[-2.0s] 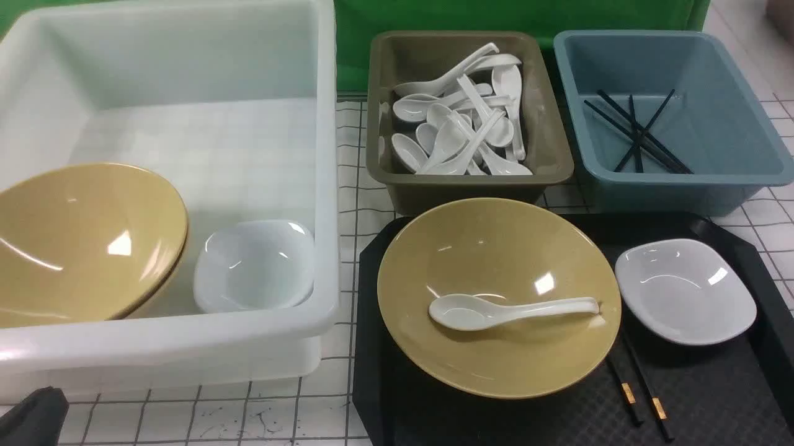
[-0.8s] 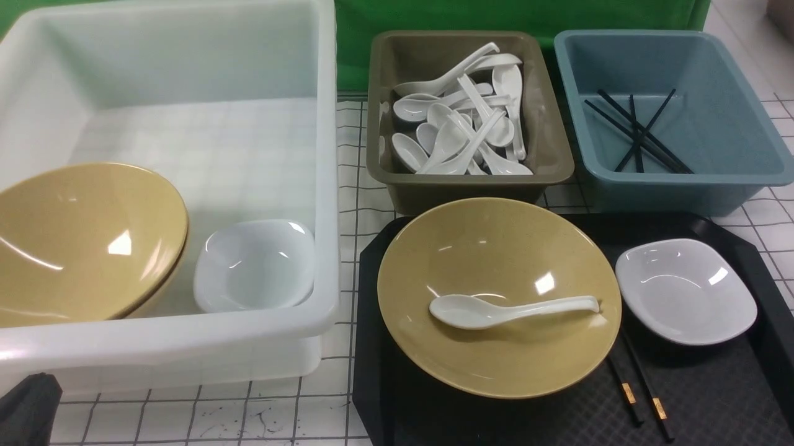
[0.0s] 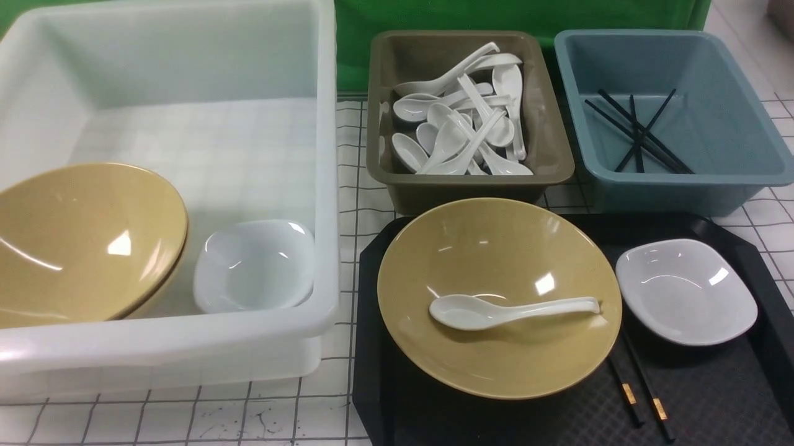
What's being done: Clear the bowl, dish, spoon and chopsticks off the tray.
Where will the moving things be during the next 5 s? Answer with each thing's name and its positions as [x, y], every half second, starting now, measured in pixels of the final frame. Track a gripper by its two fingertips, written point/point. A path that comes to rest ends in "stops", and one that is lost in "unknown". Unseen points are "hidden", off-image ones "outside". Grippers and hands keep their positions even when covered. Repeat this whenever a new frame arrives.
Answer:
white soup spoon: [509, 311] [509, 311] [509, 311] [509, 311] [530, 263] [538, 193] [521, 145] [525, 146] [525, 146] hidden hidden
large tan bowl: [499, 297] [499, 297] [499, 297] [499, 297] [499, 297] [499, 297] [499, 297] [502, 303] [511, 319] [495, 192] [265, 194]
robot's left gripper: outside [79, 77]/[80, 77] [483, 231]/[484, 232] [515, 287]/[524, 324] [530, 309]/[531, 319] [546, 76]/[552, 84] [518, 116]/[540, 140] [416, 204]/[449, 232] [443, 268]/[451, 275] [423, 30]/[424, 31] outside
robot's right gripper: outside outside [756, 373]/[760, 371] [752, 352]/[756, 350] [751, 348]/[755, 346] [750, 346]/[754, 344] [746, 345]/[750, 344] stops

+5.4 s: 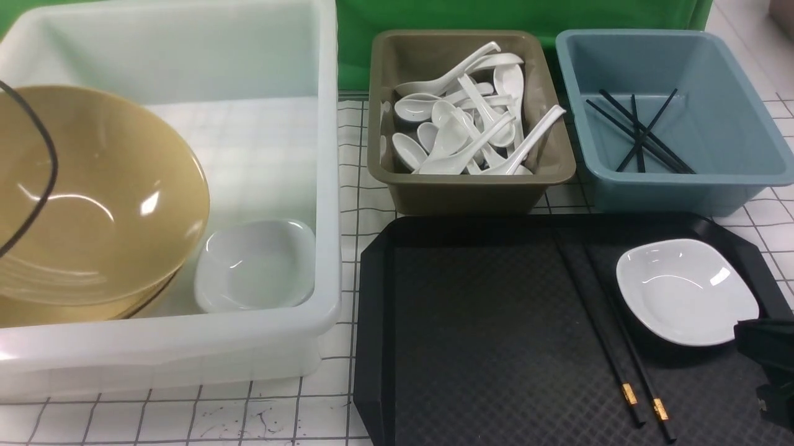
large tan bowl: [82, 195] [67, 229] [66, 236] stops
small white dish: [686, 291] [686, 291] [686, 291] [686, 291] [684, 296] [684, 296] [661, 301] [568, 213] [269, 192] [248, 222] [248, 263]
robot's left gripper: outside outside outside [29, 115]/[33, 115] [80, 226]/[80, 226] [23, 218]/[23, 218] [14, 220]/[14, 220] [6, 211]/[7, 211] stops
robot's right gripper: [741, 339]/[746, 338] [740, 338]/[745, 336] [704, 370]/[726, 363] [724, 324]/[752, 314] [649, 316]/[657, 314] [709, 271]/[753, 265] [689, 303]/[711, 301] [607, 160]/[613, 157] [297, 156]/[303, 153] [281, 178]/[303, 170] [423, 113]/[457, 87]

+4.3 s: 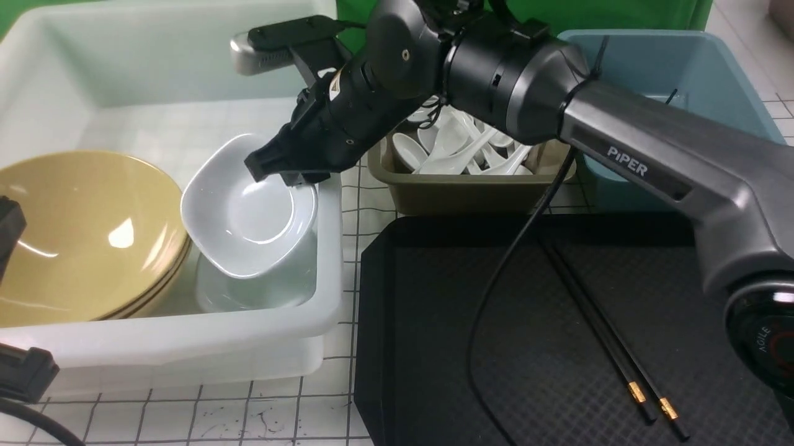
small white dish: [248, 206] [248, 246] [248, 263] stops
black chopstick with gold band: [619, 342] [619, 342] [619, 342] [619, 342] [619, 342] [636, 356] [640, 359] [635, 360] [652, 317] [676, 180] [654, 97]
robot's right gripper: [290, 176]/[299, 172] [313, 140]/[347, 121] [621, 263]/[653, 245] [644, 360]/[665, 354] [634, 372]/[655, 366] [661, 383]/[665, 381] [704, 280]/[709, 277] outside/[718, 433] [716, 410]/[724, 405] [682, 157]/[691, 153] [644, 161]/[667, 158]

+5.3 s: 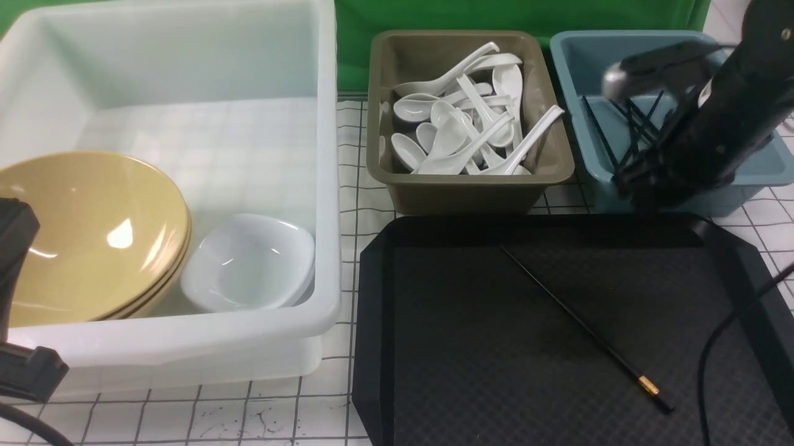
black chopstick with gold band: [587, 328] [587, 328] [584, 330] [583, 326] [593, 257] [658, 70] [638, 121] [634, 131] stops
robot's left gripper: [20, 214]/[20, 214] [19, 212]/[20, 212] [20, 213]/[20, 213] [20, 213]/[20, 213] [20, 214]/[20, 214] [22, 226]/[22, 226] [23, 280]/[23, 280] stops
robot's right gripper: [634, 212]/[660, 204] [621, 394]/[639, 381] [631, 390]/[644, 380] [625, 398]/[647, 379] [632, 317]/[638, 312] [649, 115]/[666, 114] [698, 110]/[704, 108] [749, 312]/[753, 310] outside outside outside

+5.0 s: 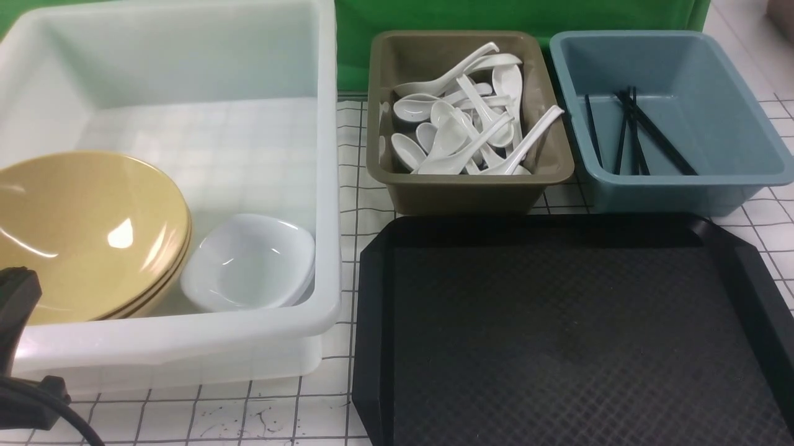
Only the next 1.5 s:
robot's left gripper: [24, 282]/[24, 282] outside [54, 407]/[54, 407] [54, 407]/[55, 407]

